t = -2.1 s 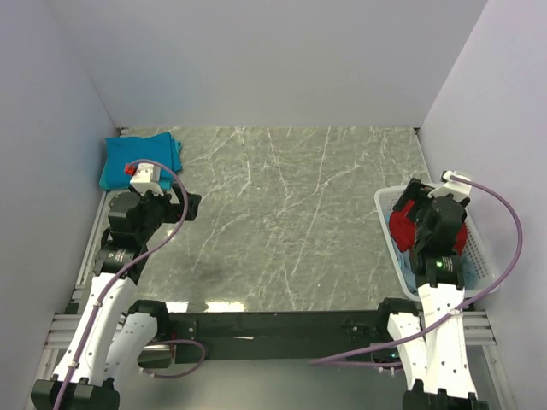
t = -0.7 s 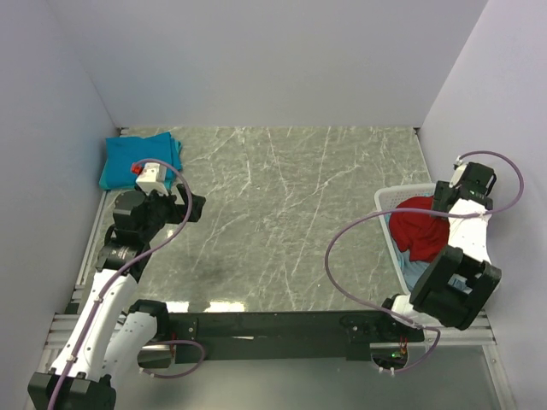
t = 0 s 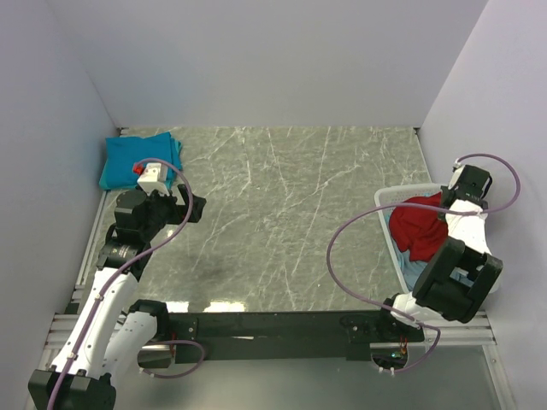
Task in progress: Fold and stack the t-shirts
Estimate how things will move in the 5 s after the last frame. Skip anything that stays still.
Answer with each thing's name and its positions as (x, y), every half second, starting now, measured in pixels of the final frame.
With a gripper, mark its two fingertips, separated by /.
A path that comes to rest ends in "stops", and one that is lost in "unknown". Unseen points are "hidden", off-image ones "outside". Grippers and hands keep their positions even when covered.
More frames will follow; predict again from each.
red t-shirt: (426, 229) (424, 223) (384, 145) (324, 225) (305, 230) (291, 232) stops
robot's left gripper: (177, 198)/(204, 199) (177, 199)/(204, 200) (175, 199)/(203, 199) (167, 198)/(196, 198) (171, 199)/(200, 199) (194, 200)/(218, 206) (234, 234)/(252, 236) (239, 238)/(256, 235) (246, 231)/(260, 229) (249, 228)/(259, 226) (255, 228)/(255, 228)
robot's right gripper: (450, 218)/(450, 218) (445, 193)/(445, 193) (431, 106)/(431, 106) (335, 164)/(335, 164) (306, 181)/(307, 179) (315, 206)/(327, 193) (320, 234)/(326, 221) (324, 237)/(329, 223) (324, 234)/(331, 222) (322, 237)/(326, 228) (324, 234)/(324, 234)

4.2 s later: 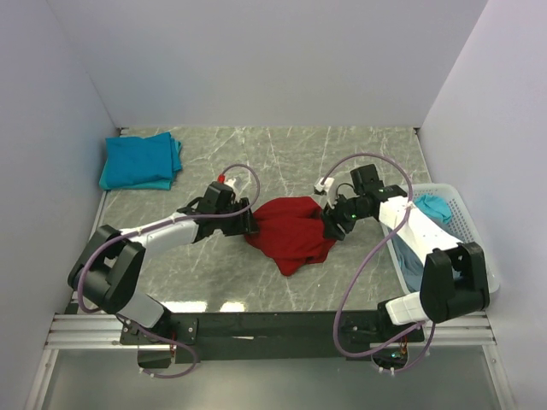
red t-shirt: (291, 232) (291, 231) (291, 229) (291, 228) (285, 225) (278, 222) (274, 218) (278, 211) (275, 215) (273, 212) (269, 190)
robot's left gripper: (247, 231)/(259, 229) (251, 228)/(257, 227) (255, 225)/(255, 225) (257, 202)/(257, 202) (254, 202)/(254, 202) (248, 185)/(248, 185) (248, 188)/(248, 188) (245, 179)/(245, 179) (223, 106)/(223, 106) (235, 181)/(235, 181) (240, 113)/(240, 113)
robot's right gripper: (323, 236)/(329, 224) (323, 236)/(325, 232) (324, 232)/(324, 232) (317, 228)/(323, 214) (323, 227)/(323, 227) (315, 223)/(322, 210) (307, 238)/(312, 231) (307, 188)/(307, 188) (337, 133)/(337, 133) (343, 198)/(343, 198) (343, 144)/(343, 144)

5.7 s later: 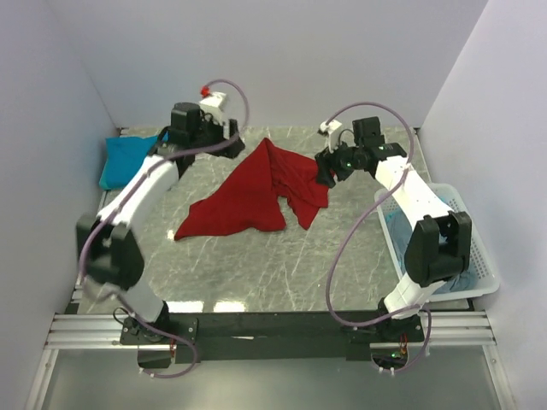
red t-shirt: (261, 191) (261, 191) (261, 191) (261, 189) (261, 189) (257, 188) (252, 214) (263, 231) (266, 235) stops
robot's left gripper: (226, 141)/(246, 147) (270, 214)/(277, 230) (271, 218)/(274, 225) (257, 211)/(257, 211) (249, 202)/(249, 202) (217, 167)/(217, 167) (99, 148)/(99, 148) (184, 178)/(184, 178) (177, 212)/(197, 197) (249, 236)/(265, 240) (256, 273)/(268, 278)
robot's right gripper: (316, 182)/(328, 170) (312, 199)/(321, 191) (312, 207)/(321, 202) (304, 213)/(313, 208) (299, 221)/(304, 218) (318, 161)/(318, 161) (435, 141)/(435, 141) (347, 160)/(347, 160) (322, 201)/(333, 190) (327, 215)/(333, 201) (328, 214)/(334, 201)

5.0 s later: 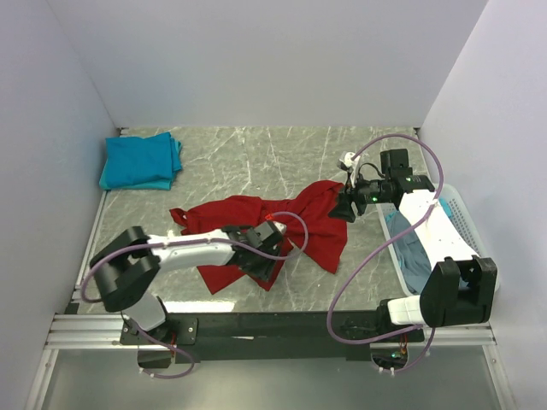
red t-shirt: (266, 235) (265, 233) (255, 216) (252, 208) (253, 208) (253, 208) (252, 209) (246, 211) (257, 224) stops
robot's left gripper: (256, 273)/(267, 278) (258, 258)/(258, 258) (198, 111)/(220, 102) (204, 161)/(228, 163) (211, 223)/(232, 230) (206, 216)/(229, 223) (197, 208)/(221, 215) (183, 200)/(210, 205) (184, 203)/(211, 208) (200, 204)/(223, 212) (224, 212)/(240, 225)
robot's right gripper: (328, 214)/(334, 201) (328, 215)/(334, 202) (330, 214)/(336, 201) (326, 236)/(331, 218) (333, 178)/(342, 164) (335, 187)/(344, 176) (334, 184)/(334, 184) (318, 277)/(318, 277) (304, 251)/(304, 238) (311, 224)/(318, 220) (311, 220)/(311, 220)

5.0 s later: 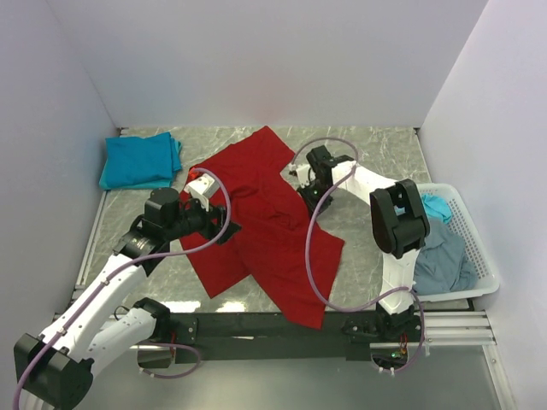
robot's right gripper: (312, 217)/(312, 217) (322, 165)/(329, 159) (320, 181)/(328, 177) (319, 185)/(319, 185) (315, 174)/(323, 170) (315, 192)/(315, 192) (304, 168)/(304, 168) (271, 233)/(272, 227) (298, 209)/(301, 199) (297, 224)/(299, 214) (298, 221)/(300, 215)

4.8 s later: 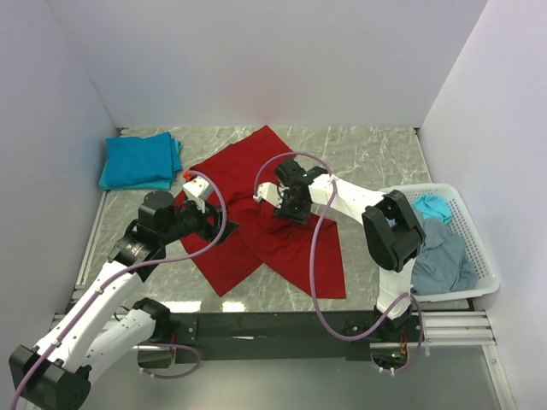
robot's left gripper: (221, 210)/(238, 224) (221, 210)/(238, 224) (221, 209)/(238, 224) (217, 208)/(235, 221) (209, 229)/(231, 224) (206, 286)/(222, 271) (213, 294)/(223, 286) (212, 280)/(212, 280) (205, 279)/(205, 279) (204, 272)/(204, 272) (199, 275)/(199, 275)
robot's right gripper: (298, 223)/(300, 213) (300, 214)/(300, 214) (340, 162)/(340, 162) (338, 174)/(344, 168) (300, 260)/(300, 252) (304, 257)/(305, 248) (305, 256)/(306, 247) (306, 264)/(306, 254) (322, 301)/(317, 289) (323, 294)/(323, 294) (360, 272)/(360, 272)

